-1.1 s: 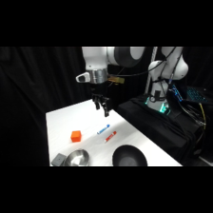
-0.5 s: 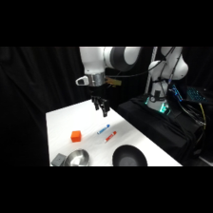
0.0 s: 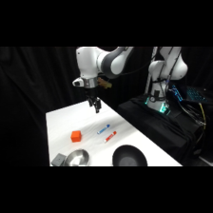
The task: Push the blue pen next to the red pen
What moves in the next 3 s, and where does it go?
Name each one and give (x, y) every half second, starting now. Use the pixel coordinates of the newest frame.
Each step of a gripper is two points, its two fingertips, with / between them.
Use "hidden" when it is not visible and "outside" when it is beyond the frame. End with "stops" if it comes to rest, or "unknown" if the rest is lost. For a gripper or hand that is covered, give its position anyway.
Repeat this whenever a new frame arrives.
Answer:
blue pen: (103, 129) (103, 129) (103, 129) (103, 129) (103, 129) (105, 131) (107, 133)
robot gripper: (91, 106)/(97, 112) (90, 109)/(95, 116) (90, 113)/(95, 119) (92, 116)/(97, 123) (94, 120)/(100, 127) (95, 124)/(102, 130) (97, 127)/(104, 133)

